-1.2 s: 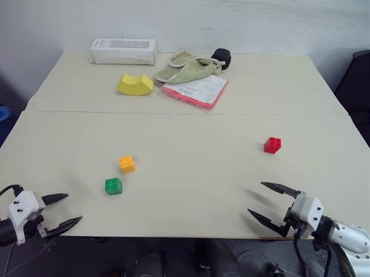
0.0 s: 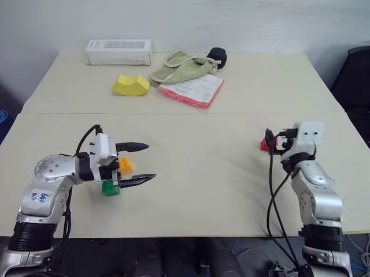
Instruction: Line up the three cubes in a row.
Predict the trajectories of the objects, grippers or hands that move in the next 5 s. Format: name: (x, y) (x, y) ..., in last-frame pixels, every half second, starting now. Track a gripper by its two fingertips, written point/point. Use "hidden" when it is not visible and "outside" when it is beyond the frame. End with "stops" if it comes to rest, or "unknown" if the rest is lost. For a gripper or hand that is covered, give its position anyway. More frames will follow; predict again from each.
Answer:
red cube: (271, 145) (250, 154) (228, 171) stops
green cube: (112, 187) (112, 187) (112, 187) (112, 187) (112, 187) (113, 186) (135, 184) (185, 179) (197, 174) stops
left gripper: (149, 146)/(156, 175) (145, 150)/(152, 178) (143, 153)/(150, 181) (114, 153)/(125, 178) (62, 176)/(79, 193) (87, 182)/(96, 196) (134, 180)/(135, 192) (185, 174)/(183, 186) (197, 166)/(195, 182) (182, 154)/(181, 176) (100, 156)/(111, 177)
right gripper: (279, 134)/(271, 151) (245, 148)/(240, 161) (217, 165)/(218, 178) (228, 155)/(228, 181) (245, 161)/(239, 191) (239, 165)/(233, 197) (238, 166)/(232, 200) (255, 170)/(245, 201) (256, 169)/(245, 200) (252, 166)/(242, 197) (239, 161)/(230, 193)

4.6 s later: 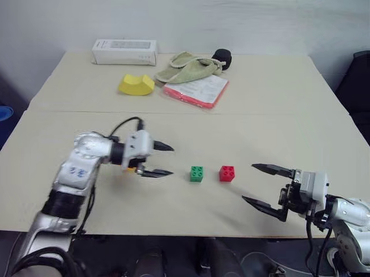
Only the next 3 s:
orange cube: (131, 162) (131, 162) (131, 162) (141, 166) (157, 170) (165, 172) (164, 173)
left gripper: (174, 150)/(173, 173) (81, 157)/(95, 178) (117, 148)/(127, 170) (140, 157)/(144, 173) (162, 163)/(162, 177) (151, 163)/(151, 181) (119, 174)/(119, 194)
right gripper: (251, 165)/(242, 196) (236, 160)/(227, 192) (235, 157)/(228, 189) (245, 162)/(235, 192) (249, 164)/(237, 194) (255, 162)/(245, 193) (274, 167)/(267, 200)

